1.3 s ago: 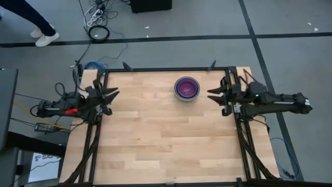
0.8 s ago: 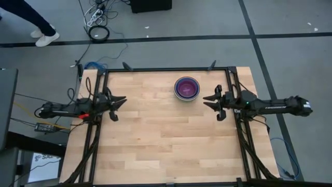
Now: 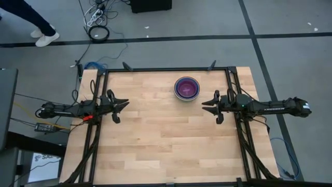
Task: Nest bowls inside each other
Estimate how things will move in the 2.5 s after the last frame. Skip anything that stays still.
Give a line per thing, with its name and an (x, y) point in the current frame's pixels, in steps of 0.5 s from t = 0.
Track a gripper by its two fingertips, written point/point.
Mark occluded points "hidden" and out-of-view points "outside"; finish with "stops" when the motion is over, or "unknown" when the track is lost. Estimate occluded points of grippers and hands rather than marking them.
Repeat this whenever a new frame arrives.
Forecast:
robot's right gripper: (202, 108)/(202, 104) (204, 115)/(203, 111) stops

